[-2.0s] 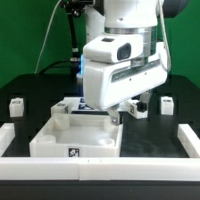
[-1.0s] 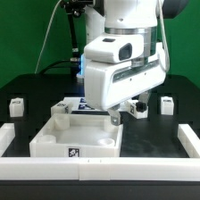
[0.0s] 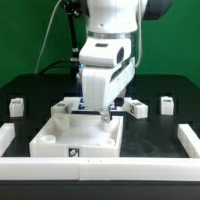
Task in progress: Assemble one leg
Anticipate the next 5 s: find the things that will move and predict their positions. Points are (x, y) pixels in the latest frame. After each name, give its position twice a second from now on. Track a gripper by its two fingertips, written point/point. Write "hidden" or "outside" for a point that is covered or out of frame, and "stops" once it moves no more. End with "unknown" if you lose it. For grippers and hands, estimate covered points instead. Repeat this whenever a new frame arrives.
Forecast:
white square tabletop: (79, 136) (79, 136) (79, 136) (79, 136) (79, 136) (80, 137) (84, 137) (115, 140) (131, 143) (143, 143) (145, 143)
gripper: (108, 120)/(118, 107) (106, 122)/(110, 109) (94, 127)/(99, 114) (88, 130)/(93, 117) (90, 124)/(91, 122) (90, 124)/(91, 123) (97, 125)/(97, 123) (119, 127)/(119, 126) (130, 130)/(130, 128) (144, 130)/(143, 129) (143, 131)/(143, 128)

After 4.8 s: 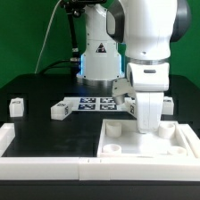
gripper: (143, 130)/(143, 129) (144, 134)/(142, 126) (144, 137)/(142, 123) (142, 120)/(143, 108) (140, 112)/(145, 102) (131, 108)/(153, 102) (138, 102)/(166, 103) (142, 102)/(169, 104) (154, 102)/(181, 102) (149, 100)/(175, 100) (153, 93)/(178, 93)

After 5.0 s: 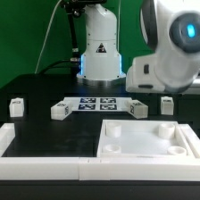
white table leg: (167, 106) hidden hidden hidden hidden (168, 81) (169, 81) (170, 82) (171, 81) (174, 82) (171, 85)
gripper: (153, 93)/(178, 93) (151, 99)/(176, 100) (156, 101)/(180, 102) (162, 102)/(173, 102) (162, 102)/(173, 102) (162, 84)/(173, 84) (163, 75)/(174, 75) (163, 80)/(174, 80) (164, 75)/(177, 75) (169, 76)/(181, 75) (159, 80)/(172, 78)

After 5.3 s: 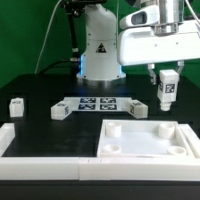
white table leg: (167, 89) (167, 91) (169, 97) (174, 104) (172, 110) (173, 118) (175, 125) (180, 127) (179, 131) (179, 133) (179, 132)
gripper: (159, 83)/(172, 82) (159, 84)/(172, 83) (159, 96)/(173, 94) (164, 99)/(179, 97) (161, 102)/(176, 100) (160, 115)/(175, 113) (164, 117)/(179, 115) (168, 121)/(183, 118) (167, 126)/(182, 124) (161, 128)/(188, 123) (158, 128)/(191, 123)

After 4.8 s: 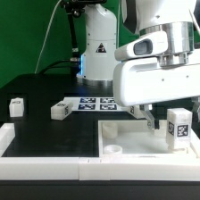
gripper: (158, 128)/(191, 123) (162, 120)/(197, 114) (161, 119)/(197, 114) (161, 119)/(196, 114) (160, 119)/(195, 114) (160, 119)/(195, 114) (159, 121)/(195, 115) (163, 120)/(198, 114) (173, 118)/(190, 116) (174, 117)/(191, 118) (176, 116)/(188, 120)

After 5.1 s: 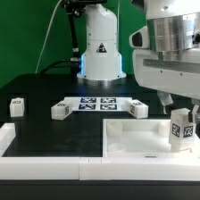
gripper: (176, 116)/(189, 120) (166, 119)/outside (165, 125)/outside (172, 125)/(192, 121) (173, 124)/(190, 123) (172, 122)/(188, 126) (176, 122)/(185, 127) (165, 123)/outside (164, 126)/outside (169, 127)/(194, 125) (174, 126)/(192, 127)

